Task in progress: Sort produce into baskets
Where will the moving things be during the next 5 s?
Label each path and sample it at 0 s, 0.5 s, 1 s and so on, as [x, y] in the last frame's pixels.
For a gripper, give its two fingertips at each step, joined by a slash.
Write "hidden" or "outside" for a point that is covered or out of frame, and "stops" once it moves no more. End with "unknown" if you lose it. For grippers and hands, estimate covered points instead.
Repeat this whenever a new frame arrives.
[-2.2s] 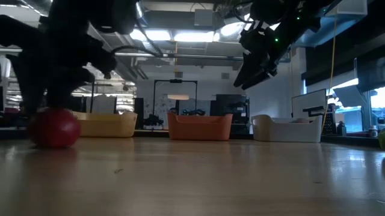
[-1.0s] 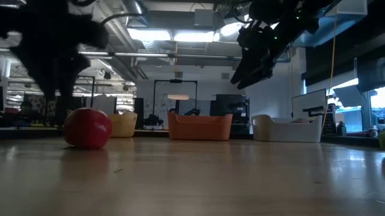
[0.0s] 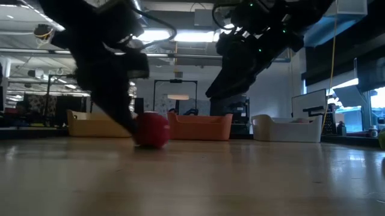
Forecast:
red tomato: [151, 130] [167, 130] [175, 130] [176, 130] [176, 130] [176, 130] [176, 130] [177, 124] [180, 108] [182, 90] [183, 70]
robot's left gripper: [135, 133]/[133, 131] [155, 128]/[157, 126] [160, 125]/[162, 122] [164, 121]/[166, 118] [164, 121]/[167, 118] [170, 116]/[172, 112] [170, 116]/[173, 113] [170, 116]/[173, 113] [162, 98]/[163, 94] [164, 75]/[160, 74] [173, 54]/[169, 57]
robot's right gripper: [208, 95]/[212, 102] [196, 79]/[202, 91] [186, 93]/[190, 106] [182, 104]/[185, 112] [180, 102]/[184, 110] [179, 100]/[183, 111] [179, 119]/[182, 125] [177, 126]/[180, 130] [180, 113]/[183, 117] [189, 76]/[192, 87] [186, 56]/[187, 74]

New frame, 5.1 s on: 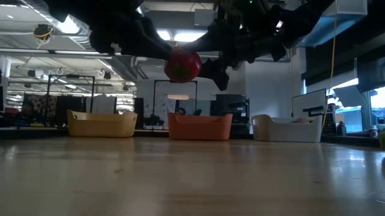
red tomato: [183, 66] [181, 63] [180, 64] [181, 66] [182, 67] [181, 67] [180, 63] [178, 60] [177, 50] stops
robot's left gripper: [174, 52]/[169, 56] [174, 50]/[169, 53] [173, 52]/[170, 53] [172, 55]/[171, 55] [159, 39]/[155, 33] [160, 37]/[157, 29] [159, 40]/[154, 31] [160, 43]/[156, 34] [173, 41]/[167, 42] [177, 36]/[172, 41] [180, 35]/[177, 37]
robot's right gripper: [185, 52]/[186, 71] [183, 46]/[183, 65] [182, 48]/[183, 67] [182, 50]/[183, 68] [184, 56]/[185, 73] [184, 57]/[185, 73] [184, 57]/[185, 73] [181, 51]/[183, 67] [180, 35]/[179, 54] [180, 29]/[179, 50] [180, 26]/[178, 48]

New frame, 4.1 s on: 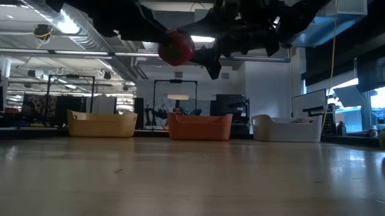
red tomato: [176, 48] [176, 48] [175, 49] [175, 58] [180, 100] [182, 125] [180, 127] [173, 130] [161, 129] [144, 129] [117, 129]
robot's left gripper: [175, 37]/[170, 40] [179, 35]/[175, 39] [179, 36]/[178, 36] [175, 58]/[179, 50] [176, 110]/[186, 100] [180, 130]/[192, 113] [173, 136]/[187, 122] [168, 139]/[185, 126] [167, 134]/[184, 119] [154, 126]/[170, 115] [154, 106]/[167, 92]
robot's right gripper: [181, 34]/[180, 54] [180, 27]/[178, 48] [181, 23]/[178, 48] [201, 56]/[204, 70] [208, 93]/[210, 98] [207, 104]/[209, 107] [206, 103]/[208, 106] [206, 103]/[208, 106] [205, 102]/[208, 105] [194, 109]/[198, 112] [191, 105]/[194, 109]

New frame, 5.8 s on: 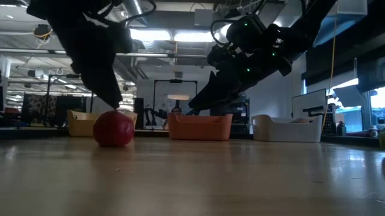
red tomato: [114, 129] [124, 112] [134, 94] [148, 67] [168, 38] [180, 19] [182, 18] [181, 21] [182, 23] [197, 54] [232, 77]
robot's left gripper: [117, 107]/[119, 100] [115, 127]/[115, 130] [122, 123]/[122, 123] [148, 71]/[150, 60] [174, 45]/[179, 24] [184, 31]/[190, 6] [184, 32]/[190, 6] [182, 35]/[190, 8] [163, 28]/[169, 4] [143, 48]/[152, 34] [149, 75]/[158, 69]
robot's right gripper: [191, 105]/[195, 110] [191, 106]/[195, 111] [191, 105]/[195, 110] [184, 62]/[186, 75] [181, 38]/[185, 40] [181, 25]/[190, 24] [182, 23]/[188, 23] [182, 26]/[188, 25] [183, 30]/[189, 29] [198, 59]/[205, 54] [234, 82]/[240, 76]

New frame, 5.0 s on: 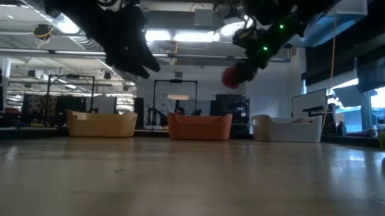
red tomato: [232, 77] [252, 93] [271, 108] [282, 121] [281, 120] hidden hidden hidden hidden hidden hidden
robot's left gripper: [149, 75]/[158, 69] [154, 76]/[164, 69] [154, 75]/[164, 69] [154, 75]/[164, 69] [154, 75]/[164, 68] [154, 76]/[164, 68] [154, 75]/[164, 68] [160, 70]/[170, 61] [153, 58]/[147, 38] [100, 53]/[83, 27] [15, 62]/outside
robot's right gripper: [234, 82]/[240, 76] [269, 103]/[276, 99] [277, 109]/[286, 108] [281, 121]/[290, 119] [278, 118]/[287, 117] [282, 124]/[295, 120] [274, 109]/[287, 106] [236, 73]/[243, 75] [231, 62]/[234, 66] [231, 67]/[233, 70] [231, 67]/[234, 70]

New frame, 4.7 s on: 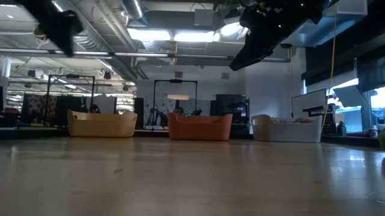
small green produce: hidden hidden hidden hidden hidden hidden [63, 73] [111, 63] [119, 78] [118, 109] [119, 113]
robot's left gripper: [69, 54]/[43, 23] outside outside outside outside outside [76, 79]/[74, 74] [119, 59]/[124, 60] [119, 76]/[125, 79] [118, 111]/[125, 111] [120, 117]/[127, 117]
robot's right gripper: [231, 67]/[233, 70] [231, 67]/[234, 70] [231, 67]/[234, 70] [231, 67]/[234, 70] [229, 69]/[232, 73] [220, 89]/[223, 96] [213, 102]/[216, 108] [216, 133]/[222, 131] stops

